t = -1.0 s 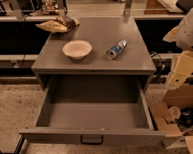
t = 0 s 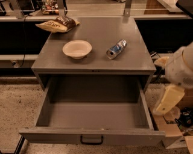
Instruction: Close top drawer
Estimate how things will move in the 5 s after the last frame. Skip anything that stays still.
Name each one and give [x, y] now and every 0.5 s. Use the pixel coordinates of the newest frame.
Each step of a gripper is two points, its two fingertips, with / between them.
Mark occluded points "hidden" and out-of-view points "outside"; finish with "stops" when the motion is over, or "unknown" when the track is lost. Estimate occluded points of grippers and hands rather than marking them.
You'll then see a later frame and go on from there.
gray top drawer: [93, 110] [93, 110] [93, 110] [93, 110] [93, 110] [93, 110] [93, 110] [93, 110] [93, 110] [94, 102] [94, 92]
yellow-fingered robot gripper: [155, 63]/[154, 112] [147, 89]/[146, 125] [140, 116]/[138, 138] [139, 124]/[139, 139] [139, 132]/[139, 140] [136, 140]/[136, 143] [128, 146]/[128, 149] [121, 149]/[121, 152] [116, 146]/[115, 149] [114, 139]/[114, 142] [113, 130]/[113, 132]

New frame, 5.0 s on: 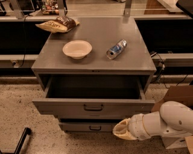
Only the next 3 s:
gray top drawer: [94, 92] [94, 92] [94, 90] [94, 88] [94, 85] [94, 84] [94, 82]
yellow-fingered robot gripper: [113, 130]/[113, 132] [114, 122]/[114, 124] [114, 114]/[113, 117] [113, 107]/[112, 110] [112, 100]/[111, 103] [111, 98]/[111, 100] [110, 96]/[110, 98]

